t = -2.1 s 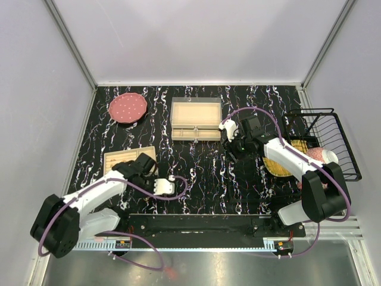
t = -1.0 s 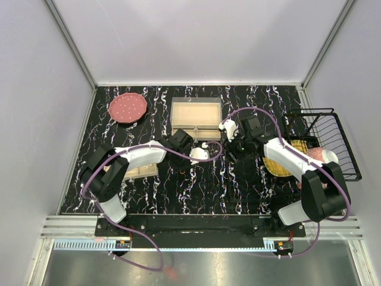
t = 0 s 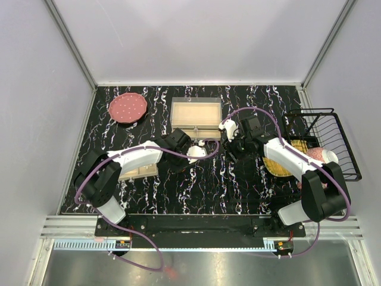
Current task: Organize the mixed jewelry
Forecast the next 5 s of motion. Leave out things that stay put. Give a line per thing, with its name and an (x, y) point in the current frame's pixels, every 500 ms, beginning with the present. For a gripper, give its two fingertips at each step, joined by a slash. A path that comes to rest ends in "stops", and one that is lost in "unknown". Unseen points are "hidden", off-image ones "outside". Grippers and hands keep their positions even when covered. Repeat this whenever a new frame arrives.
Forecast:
robot's left gripper: (181, 168)/(182, 171) (184, 171)/(185, 173) (185, 171)/(186, 173) (184, 171)/(185, 173) (184, 168)/(185, 170) (183, 166)/(183, 168) (183, 167)/(183, 169) (183, 167)/(184, 170) (183, 167)/(184, 169) (183, 170)/(183, 170) (194, 163)/(194, 163)
robot's right gripper: (227, 159)/(231, 153) (227, 158)/(232, 153) (227, 157)/(232, 152) (227, 157)/(232, 152) (227, 157)/(232, 152) (227, 157)/(232, 152) (227, 157)/(232, 152) (227, 157)/(232, 152) (227, 157)/(232, 152) (227, 157)/(232, 152) (225, 150)/(230, 144)

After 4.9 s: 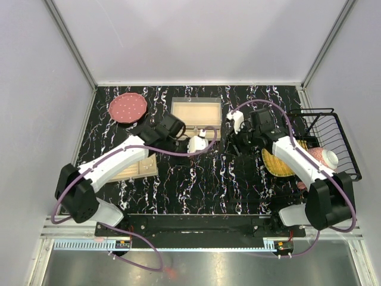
small gold ring: hidden (199, 156) (197, 154) (197, 154) (196, 153) (196, 154) (194, 153) (192, 150) (193, 148) (193, 146) (193, 145)
robot's left gripper: (191, 166)/(191, 166) (198, 158)/(198, 158) (196, 154)/(196, 154) (196, 155)/(196, 155) (196, 154)/(196, 154) (195, 153)/(195, 153) (194, 147)/(193, 151) (188, 144)/(188, 150) (190, 141)/(191, 147) (192, 141)/(192, 146) (192, 144)/(193, 147)
robot's right gripper: (227, 152)/(232, 147) (218, 140)/(222, 130) (207, 152)/(208, 138) (199, 157)/(198, 144) (197, 158)/(197, 150) (197, 154)/(197, 154) (197, 154)/(197, 154) (195, 152)/(195, 152) (195, 149)/(195, 149) stops

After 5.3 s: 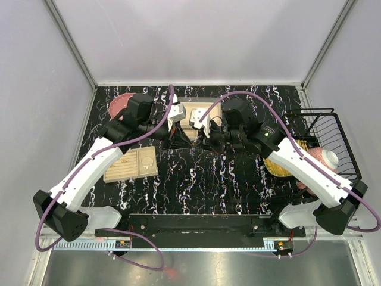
small gold ring: (193, 144) (174, 148) (149, 154) (126, 160) hidden hidden hidden hidden hidden hidden hidden
robot's left gripper: (193, 146)/(193, 146) (193, 145)/(193, 145) (172, 138)/(172, 138) (139, 157)/(139, 157) (127, 165)/(127, 165) (122, 166)/(122, 166) (119, 166)/(119, 166) (120, 167)/(120, 167) (121, 168)/(121, 168) stops
robot's right gripper: (195, 145)/(195, 145) (194, 150)/(196, 141) (205, 147)/(209, 134) (214, 153)/(220, 143) (214, 153)/(220, 144) (214, 154)/(219, 145) (214, 156)/(220, 148) stops

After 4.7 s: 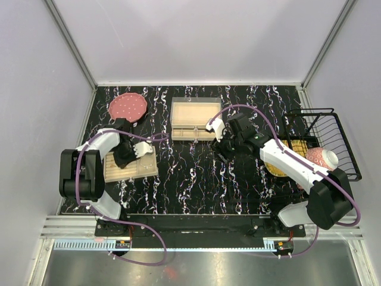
robot's left gripper: (123, 168)/(123, 168) (123, 168)/(124, 169) (124, 158)/(125, 160) (125, 146)/(128, 150) (116, 135)/(131, 145) (116, 136)/(131, 146) (115, 138)/(131, 147) (115, 139)/(131, 148) (115, 140)/(131, 150) (114, 138)/(130, 145) (95, 141)/(113, 140)
robot's right gripper: (215, 158)/(220, 150) (215, 159)/(220, 151) (215, 157)/(220, 149) (202, 148)/(208, 138) (192, 153)/(198, 144) (194, 154)/(199, 145) (196, 147)/(201, 137) (198, 142)/(203, 132) (197, 142)/(202, 132) (185, 153)/(189, 142) (159, 171)/(161, 159)

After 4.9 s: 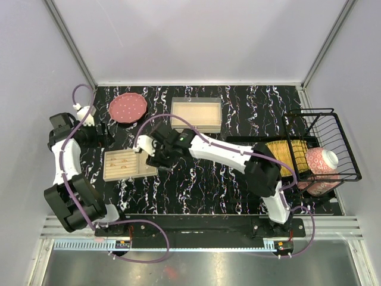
beige jewelry tray with ring slots: (130, 164) (130, 164) (130, 164) (130, 164) (130, 164) (131, 164) (138, 165) (157, 163) (180, 151) (188, 146) (192, 145)
robot's left gripper: (97, 140)/(115, 140) (89, 143)/(107, 141) (87, 143)/(105, 142) (88, 143)/(106, 142) (88, 144)/(105, 142) (88, 144)/(106, 142) (90, 144)/(107, 142) (105, 122)/(121, 125) (137, 91)/(152, 95) (159, 84)/(173, 85) (171, 85)/(183, 84)
robot's right gripper: (161, 169)/(163, 157) (150, 177)/(151, 166) (144, 176)/(145, 166) (141, 177)/(142, 168) (141, 176)/(142, 171) (140, 176)/(140, 175) (147, 178)/(147, 178) (167, 176)/(167, 176) (189, 165)/(189, 165) (200, 158)/(200, 158) (204, 158)/(204, 158)

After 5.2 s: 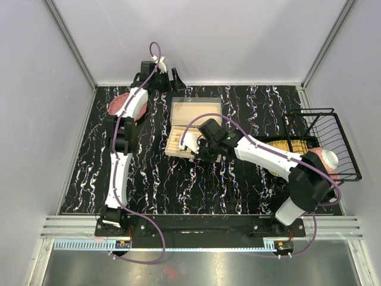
beige jewelry tray with ring slots: (193, 144) (192, 141) (194, 139) (196, 136) stops
robot's left gripper: (174, 88)/(186, 86) (177, 89)/(189, 87) (181, 90)/(192, 89) (183, 94)/(194, 93) (184, 95)/(195, 94) (184, 96)/(195, 95) stops
robot's right gripper: (203, 158)/(203, 158) (203, 154)/(203, 154) (206, 151)/(206, 151) (208, 149)/(208, 149) (206, 147)/(206, 147) stops

